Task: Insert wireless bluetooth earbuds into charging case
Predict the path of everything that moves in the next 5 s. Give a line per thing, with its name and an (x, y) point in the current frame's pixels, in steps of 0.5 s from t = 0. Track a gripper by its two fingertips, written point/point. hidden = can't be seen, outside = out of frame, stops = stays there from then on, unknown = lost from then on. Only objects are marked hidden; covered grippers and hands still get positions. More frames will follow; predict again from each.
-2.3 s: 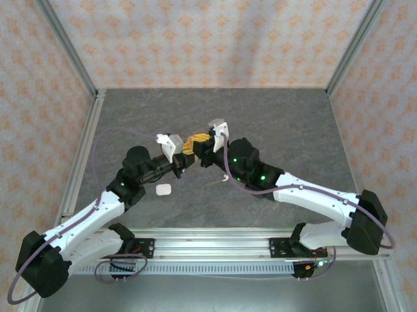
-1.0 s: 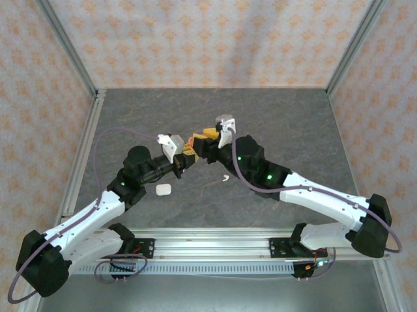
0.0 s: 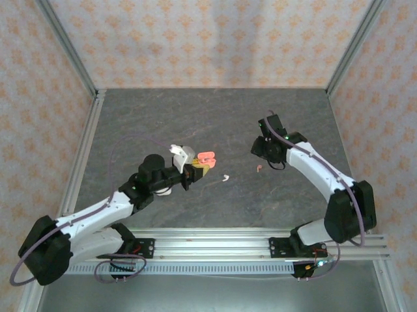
pink charging case: (207, 160) (219, 157) (219, 158) (218, 158) (218, 158) (217, 158) (217, 158) (214, 156) (210, 157) stops
pink earbud: (259, 168) (259, 168) (254, 168) (252, 167) (251, 167) (250, 167) (250, 167) hidden hidden (237, 172) (237, 172)
pink earbud: (203, 161) (216, 158) (216, 159) (215, 159) (215, 159) (214, 159) (214, 159) (211, 158) (206, 159) stops
robot's left gripper: (207, 163)/(208, 165) (219, 160)/(221, 162) (219, 161)/(221, 163) (218, 160)/(220, 163) (218, 161)/(219, 163) (217, 161)/(219, 163) (217, 161)/(219, 163) (213, 159)/(215, 161) (209, 161)/(211, 163) stops
robot's right gripper: (253, 152)/(264, 154) (264, 165)/(268, 167) (257, 167)/(259, 168) (250, 162)/(252, 163) (247, 161)/(254, 163) (247, 167)/(254, 168) (249, 166)/(251, 166) (236, 165)/(237, 165) (234, 173)/(240, 171) stops

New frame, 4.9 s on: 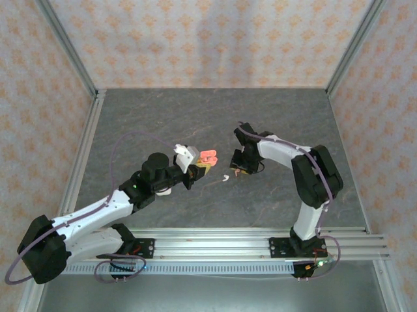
pink charging case: (208, 158) (208, 158) (208, 159) (208, 158) (209, 154) (210, 153) (210, 152) (210, 152) (210, 151) (209, 149) (207, 147)
pink earbud: (237, 172) (237, 172) (237, 173) (237, 166) (238, 153) (235, 152) (233, 151) (231, 150) (229, 151) (225, 153) (221, 156)
pink earbud: (205, 159) (205, 160) (205, 160) (205, 159) (206, 155) (206, 155) (207, 154) (207, 154) (207, 153) (206, 151) (204, 150)
robot's left gripper: (208, 162)/(210, 164) (208, 162)/(210, 164) (208, 162)/(210, 165) (208, 162)/(210, 165) (209, 157)/(211, 160) (209, 157)/(211, 159) (210, 156)/(211, 158) (210, 155)/(212, 157) (210, 154)/(212, 156) (210, 153)/(211, 156) (208, 151)/(210, 153)
robot's right gripper: (232, 170)/(239, 171) (234, 171)/(239, 172) (235, 172)/(238, 172) (235, 167)/(236, 168) (238, 149)/(238, 149) (236, 145)/(236, 145) (227, 139)/(227, 139) (225, 138)/(225, 138) (222, 138)/(222, 138) (219, 136)/(219, 136) (213, 140)/(213, 140)

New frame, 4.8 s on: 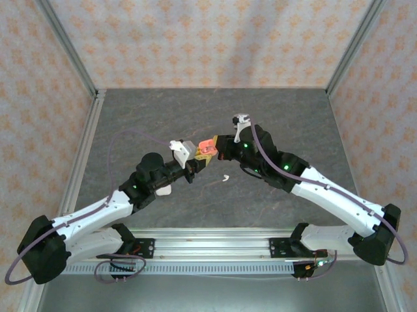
pink charging case: (208, 148) (206, 146) (205, 145) (205, 145) (205, 145) (205, 145) (204, 144) (208, 146) (213, 148) (219, 149) (220, 150)
pink earbud: (205, 150) (203, 149) (201, 148) (201, 148) (201, 148) (201, 148) (201, 148) (204, 148) (209, 150) (214, 151) (216, 150)
robot's left gripper: (209, 151)/(210, 154) (207, 150)/(209, 152) (206, 149)/(208, 151) (206, 149)/(208, 152) (206, 149)/(208, 151) (206, 149)/(208, 151) (205, 149)/(207, 151) (208, 151)/(210, 154) (217, 154)/(218, 157) (219, 153)/(220, 156) (221, 151)/(222, 154)
robot's right gripper: (214, 141)/(214, 141) (212, 140)/(212, 140) (212, 143)/(212, 143) (210, 144)/(213, 143) (208, 145)/(212, 144) (204, 146)/(209, 145) (206, 146)/(211, 145) (210, 141)/(217, 139) (224, 134)/(231, 133) (222, 142)/(223, 143) (217, 142)/(219, 142)

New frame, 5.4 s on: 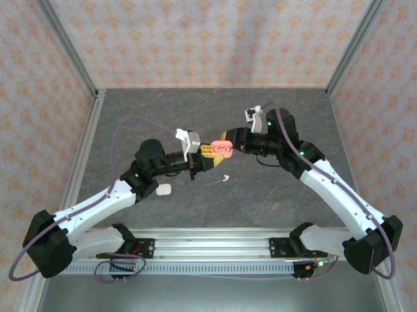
pink charging case: (222, 150) (222, 152) (222, 156) (218, 151) (211, 144) (210, 147) (212, 150) (208, 150) hidden (207, 150) (207, 150)
robot's left gripper: (222, 152)/(222, 155) (223, 153)/(223, 156) (223, 157)/(223, 160) (219, 152)/(220, 155) (210, 143)/(211, 145) (216, 146)/(218, 147) (212, 148)/(215, 149) (198, 143)/(208, 145) (163, 146)/(176, 147) (126, 176)/(144, 168) (132, 183)/(143, 170)
robot's right gripper: (219, 142)/(223, 141) (222, 143)/(227, 140) (228, 148)/(235, 142) (231, 145)/(243, 136) (230, 140)/(243, 135) (224, 151)/(236, 150) (219, 154)/(230, 154) (212, 157)/(223, 156) (196, 170)/(207, 166) (161, 182)/(170, 176) (158, 193)/(166, 183)

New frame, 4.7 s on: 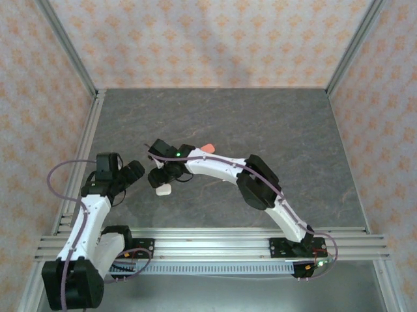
robot's left gripper: (124, 178)/(140, 167) (133, 183)/(145, 170) (134, 184)/(145, 170) (134, 183)/(145, 169) (134, 182)/(145, 168) (134, 182)/(145, 168) (137, 171)/(148, 161) (137, 179)/(148, 168) stops
robot's right gripper: (154, 187)/(163, 179) (159, 196)/(168, 185) (161, 198)/(168, 186) (162, 200)/(170, 186) (167, 202)/(173, 186) (178, 199)/(181, 190) (181, 188)/(185, 178) (173, 195)/(176, 177) (177, 202)/(174, 184) (173, 197)/(170, 180) (172, 197)/(169, 183)

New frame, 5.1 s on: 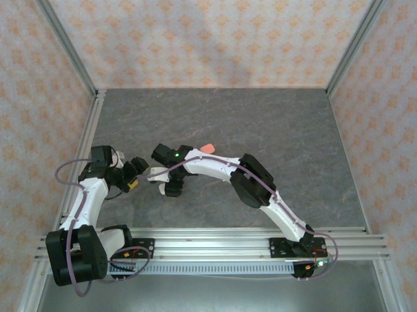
white charging case: (166, 189) (168, 191) (169, 191) (169, 191) (172, 189) (175, 179) (181, 170) (186, 167) stops
robot's left gripper: (137, 178)/(148, 166) (137, 178)/(148, 166) (137, 178)/(148, 166) (137, 178)/(148, 166) (137, 178)/(148, 166) (136, 174)/(147, 163) (150, 160)/(161, 156) (177, 166)/(186, 167) (185, 165)/(191, 167) (189, 165)/(190, 165) (184, 161)/(186, 162)
robot's right gripper: (171, 196)/(169, 184) (173, 199)/(172, 187) (176, 204)/(173, 187) (169, 201)/(168, 185) (171, 197)/(170, 187) (175, 187)/(175, 177) (181, 177)/(183, 165) (184, 174)/(186, 161) (186, 176)/(187, 164) (185, 178)/(188, 160) (186, 175)/(194, 151)

